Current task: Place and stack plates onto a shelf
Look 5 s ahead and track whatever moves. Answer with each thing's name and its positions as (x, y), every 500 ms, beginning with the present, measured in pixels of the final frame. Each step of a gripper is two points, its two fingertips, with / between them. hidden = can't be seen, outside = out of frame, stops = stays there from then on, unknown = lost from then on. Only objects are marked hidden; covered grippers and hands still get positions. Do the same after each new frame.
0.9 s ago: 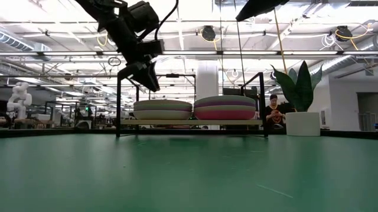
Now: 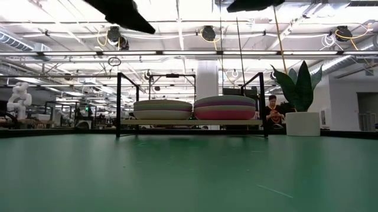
robot's left gripper: (156, 33)/(156, 33) (125, 25)/(125, 25) (113, 45)/(113, 45) (103, 53)/(103, 53) (97, 53)/(97, 53) (92, 49)/(92, 49) (85, 39)/(85, 39) (82, 40)/(82, 40) stops
robot's right gripper: (229, 11)/(229, 11) (243, 17)/(243, 17) (265, 43)/(265, 43) (276, 54)/(276, 54) (288, 50)/(288, 50) (292, 58)/(292, 58) (292, 58)/(292, 58) (292, 58)/(292, 58) (295, 53)/(295, 53) (302, 50)/(302, 50) (305, 48)/(305, 48)

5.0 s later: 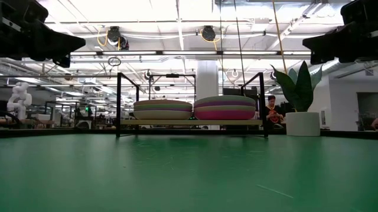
robot's left gripper: (83, 42)/(83, 42) (83, 42)/(83, 42) (83, 42)/(83, 42) (85, 46)/(85, 46) (84, 38)/(84, 38) (95, 53)/(95, 53) (93, 52)/(93, 52) (94, 49)/(94, 49) stops
robot's right gripper: (305, 48)/(305, 48) (301, 51)/(301, 51) (300, 54)/(300, 54) stops

